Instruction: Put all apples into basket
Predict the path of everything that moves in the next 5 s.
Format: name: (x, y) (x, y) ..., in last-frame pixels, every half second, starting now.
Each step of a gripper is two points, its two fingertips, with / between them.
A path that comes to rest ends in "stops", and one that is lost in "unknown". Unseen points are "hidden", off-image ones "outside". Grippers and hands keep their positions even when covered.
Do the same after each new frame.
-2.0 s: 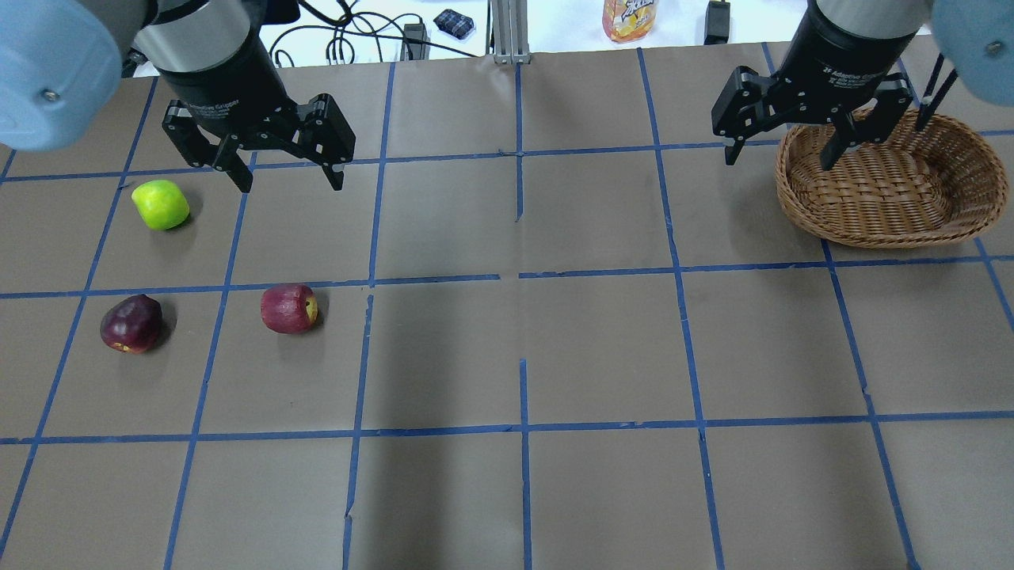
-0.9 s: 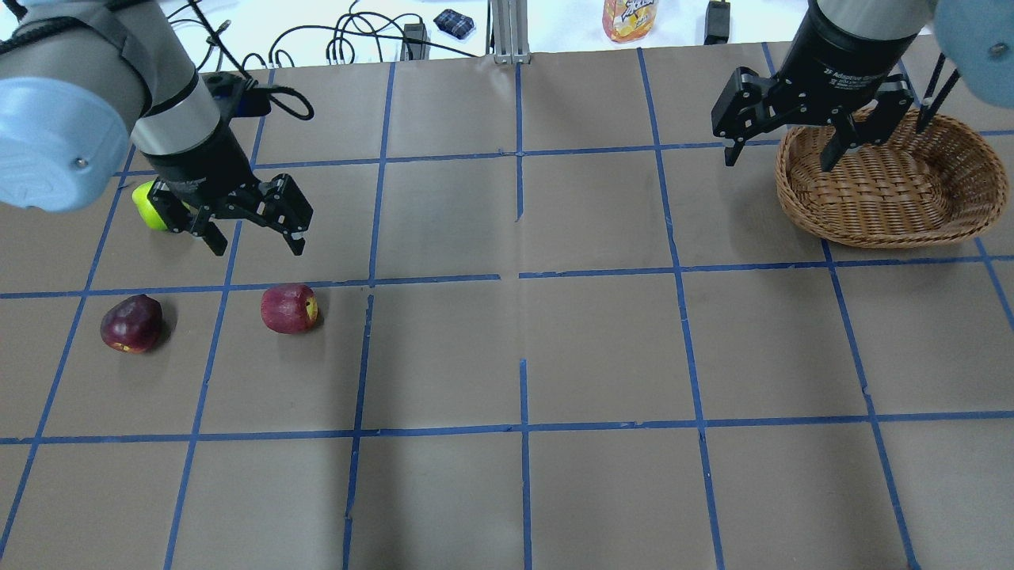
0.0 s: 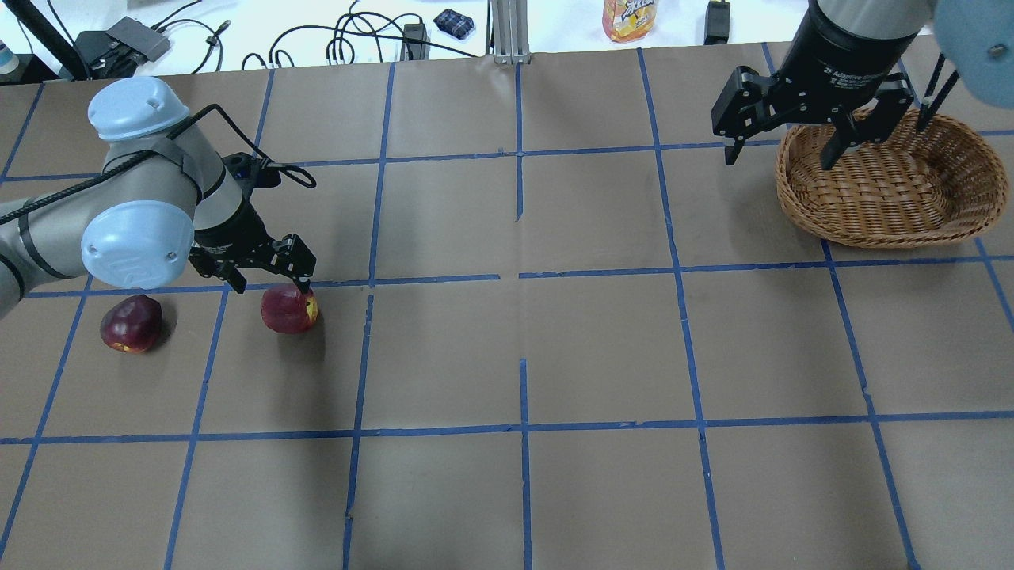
red apple: (290, 309) (294, 302) (298, 296) (330, 293) (423, 300) (515, 307) (575, 312) stops
robot's left gripper: (251, 289)/(308, 289) (258, 301)/(313, 300) (270, 304)/(309, 302) (363, 280)/(406, 276) (501, 296)/(545, 291) (540, 307)/(584, 301) (514, 277)/(575, 272) (369, 234)/(432, 236) (191, 227)/(255, 232) (81, 261)/(138, 269) (81, 295)/(130, 302)
robot's right gripper: (731, 154)/(818, 159) (731, 148)/(819, 152) (731, 148)/(818, 153) (731, 148)/(818, 153) (731, 148)/(818, 153) (731, 150)/(818, 155) (732, 167)/(817, 169) (702, 186)/(778, 188) (595, 222)/(661, 219) (558, 258)/(620, 257) (547, 279)/(606, 279)

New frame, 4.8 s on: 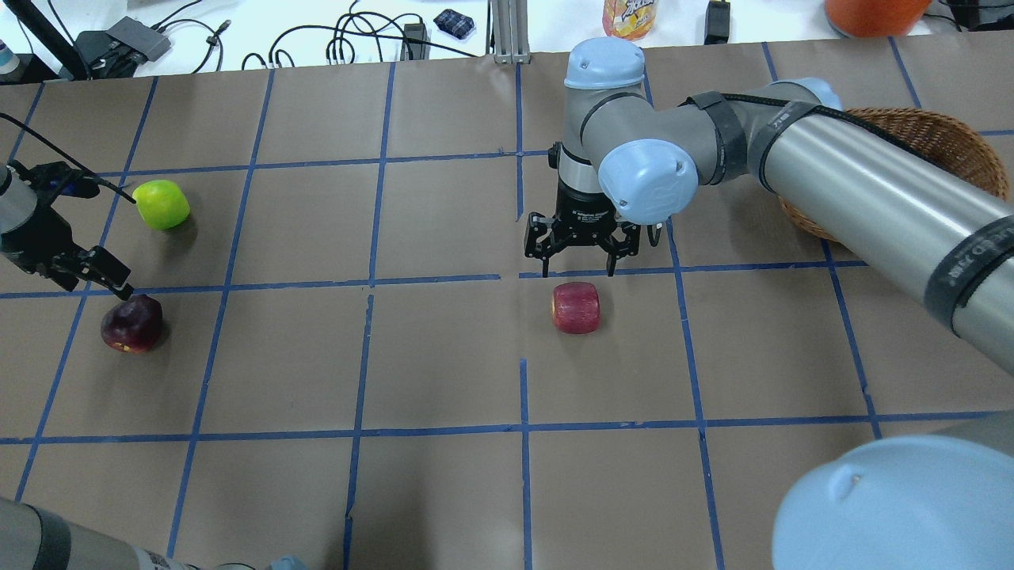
red apple: (575, 309) (575, 309) (582, 288) (593, 258) (667, 196) (832, 145) (888, 151) (889, 181) (891, 200) (894, 207) (894, 207)
dark purple-red apple: (132, 323) (132, 323) (130, 323) (128, 324) (145, 301) (232, 259) (332, 251) (475, 279) (523, 294) (525, 300) (517, 301)
robot's left gripper: (75, 287)/(127, 295) (95, 304)/(142, 309) (106, 317)/(152, 318) (117, 334)/(161, 332) (123, 313)/(165, 312) (217, 259)/(264, 260) (357, 260)/(407, 251) (474, 289)/(524, 274) (501, 309)/(555, 294) (442, 261)/(499, 250) (237, 210)/(294, 213)
robot's right gripper: (549, 274)/(608, 273) (549, 286)/(607, 286) (555, 305)/(610, 305) (562, 282)/(603, 284) (636, 191)/(680, 195) (805, 140)/(855, 137) (871, 156)/(919, 153) (864, 186)/(908, 183) (859, 184)/(920, 180) (816, 156)/(881, 154) (650, 165)/(714, 167)

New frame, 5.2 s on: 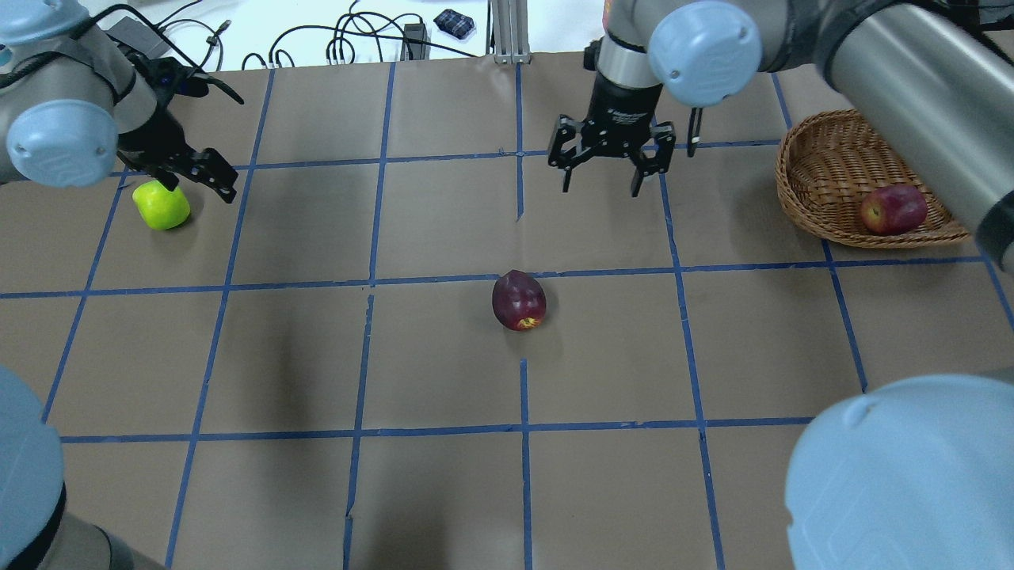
dark purple-red apple: (518, 301) (518, 301) (518, 299) (519, 286) (521, 272) (573, 226) (694, 160) (830, 144) (939, 154) (959, 163) (964, 172)
green apple: (160, 204) (160, 204) (160, 204) (159, 204) (158, 203) (175, 202) (218, 206) (323, 225) (486, 250) (526, 267) (534, 277)
robot's left gripper: (174, 184)/(227, 196) (138, 142)/(180, 166) (144, 163)/(179, 186) (151, 187)/(184, 208) (146, 199)/(179, 217) (149, 198)/(184, 211) (221, 210)/(268, 218) (346, 228)/(402, 227) (476, 255)/(529, 245) (506, 280)/(558, 272) (494, 249)/(552, 240)
robot's right gripper: (566, 190)/(629, 194) (496, 247)/(556, 246) (497, 295)/(555, 295) (484, 313)/(541, 315) (489, 292)/(539, 296) (527, 231)/(578, 240) (717, 147)/(772, 150) (856, 149)/(911, 143) (916, 163)/(972, 153) (934, 166)/(995, 157) (948, 156)/outside

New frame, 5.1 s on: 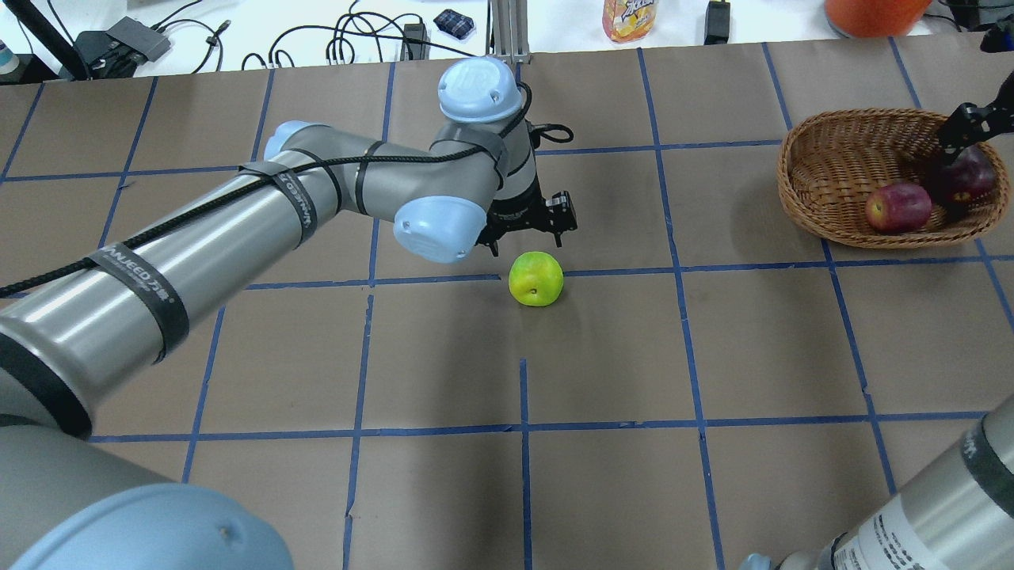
green apple: (535, 279) (535, 279) (535, 279) (535, 279) (535, 279) (535, 279) (535, 280) (548, 244) (590, 193) (739, 139) (838, 140)
robot's left gripper: (481, 235)/(539, 227) (353, 191)/(417, 191) (268, 160)/(341, 160) (254, 149)/(331, 148) (252, 154)/(329, 153) stops
robot's right gripper: (942, 150)/(1011, 147) (797, 124)/(864, 133) (616, 144)/(678, 162) (520, 194)/(576, 217) (505, 241)/(558, 262) (509, 255)/(561, 275) (512, 272)/(564, 291) (510, 256)/(557, 275) (575, 171)/(627, 192) (761, 124)/(823, 137) (848, 147)/(909, 154)

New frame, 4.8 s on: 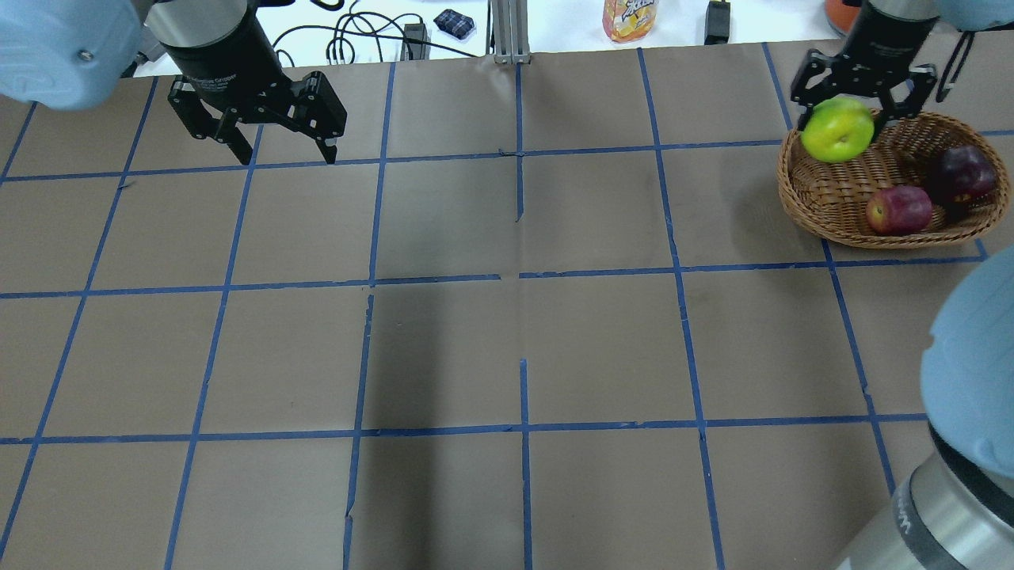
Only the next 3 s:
green apple: (837, 131) (841, 157) (846, 182) (851, 206) stops
robot's right gripper: (840, 138)/(903, 146) (840, 167)/(898, 173) (838, 168)/(901, 175) (846, 141)/(918, 147) (773, 125)/(858, 131) (723, 174)/(816, 180) (720, 224)/(812, 228)

